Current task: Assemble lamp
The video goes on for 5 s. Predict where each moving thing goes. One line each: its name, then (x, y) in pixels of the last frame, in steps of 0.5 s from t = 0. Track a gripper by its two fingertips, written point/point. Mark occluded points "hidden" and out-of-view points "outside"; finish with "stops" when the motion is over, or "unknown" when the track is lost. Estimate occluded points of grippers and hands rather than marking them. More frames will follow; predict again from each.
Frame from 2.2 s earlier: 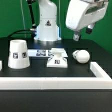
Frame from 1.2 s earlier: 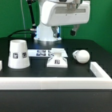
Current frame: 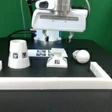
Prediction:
white lamp base: (57, 59) (57, 59) (57, 59) (57, 59) (58, 59) (62, 62) (72, 68) (83, 73) (87, 73) stops
gripper: (48, 42)/(66, 43) (49, 49)/(66, 49) (49, 52)/(65, 52) (51, 52)/(64, 53) (51, 52)/(64, 53) (55, 55)/(69, 55) (66, 61)/(80, 61) (76, 65)/(92, 65) (81, 66)/(97, 66) (77, 60)/(97, 60) (78, 44)/(95, 44)

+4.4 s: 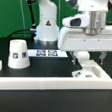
gripper: (77, 63)/(97, 63) (78, 47)/(95, 47) (77, 46)/(92, 45) (78, 47)/(92, 46) (76, 50)/(89, 48) (78, 50)/(91, 48) (79, 51)/(91, 49) (80, 52)/(92, 48) (78, 49)/(90, 46) (76, 50)/(88, 47) (75, 51)/(87, 49)

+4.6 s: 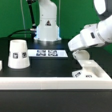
white light bulb: (81, 56) (81, 56) (80, 56) (80, 56) (80, 51) (80, 47) (80, 44) (75, 38) (74, 39) stops
gripper: (75, 50)/(88, 47) (75, 52)/(87, 49) (74, 58)/(86, 55) (74, 60)/(86, 57) (75, 60)/(84, 57) (74, 51)/(84, 48) (73, 46)/(84, 44) (67, 41)/(79, 38) (67, 43)/(79, 41) (69, 40)/(81, 39) (66, 39)/(79, 39)

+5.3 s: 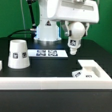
white light bulb: (76, 36) (83, 35) (88, 35) (88, 38) (88, 40) (91, 43) (91, 46) (91, 46) (90, 47) (88, 47) (85, 47)
gripper: (71, 35)/(84, 35) (73, 34)/(86, 35) (82, 34)/(94, 35) (81, 35)/(93, 37) (83, 38)/(94, 40) (85, 41)/(96, 42) (87, 46)/(97, 46) (86, 45)/(96, 47) (84, 45)/(97, 47) (82, 35)/(96, 38) (82, 35)/(96, 37)

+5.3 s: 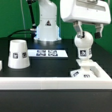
white light bulb: (84, 47) (88, 47) (88, 47) (87, 47) (88, 47) (88, 47) (90, 47) (90, 47) (92, 47) stops
gripper: (83, 37)/(97, 38) (85, 41)/(98, 38) (84, 43)/(97, 41) (82, 46)/(95, 43) (83, 45)/(94, 44) (82, 45)/(96, 44) (81, 45)/(99, 45) (81, 44)/(99, 46) (80, 44)/(102, 46) (82, 44)/(103, 44) (85, 45)/(101, 43)

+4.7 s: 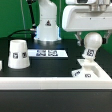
white light bulb: (92, 47) (92, 47) (91, 48) stops
gripper: (83, 45)/(102, 43) (86, 46)/(99, 43) (88, 47)/(93, 43) (89, 47)/(92, 44) (86, 47)/(94, 44) (83, 46)/(97, 45) (81, 45)/(98, 45) (80, 44)/(98, 46) (83, 45)/(98, 47) (82, 44)/(101, 47) (80, 45)/(101, 45)

